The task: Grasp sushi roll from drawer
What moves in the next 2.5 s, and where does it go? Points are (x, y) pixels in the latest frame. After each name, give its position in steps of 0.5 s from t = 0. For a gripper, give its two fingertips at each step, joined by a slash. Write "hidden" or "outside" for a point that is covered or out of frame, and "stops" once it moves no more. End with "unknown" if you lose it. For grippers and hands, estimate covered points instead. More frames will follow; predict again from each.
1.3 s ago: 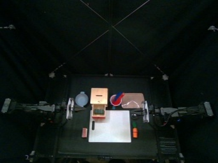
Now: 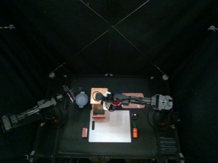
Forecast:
robot's right gripper: (99, 107)/(99, 107) (98, 113)/(98, 112) (98, 116)/(98, 110) stops

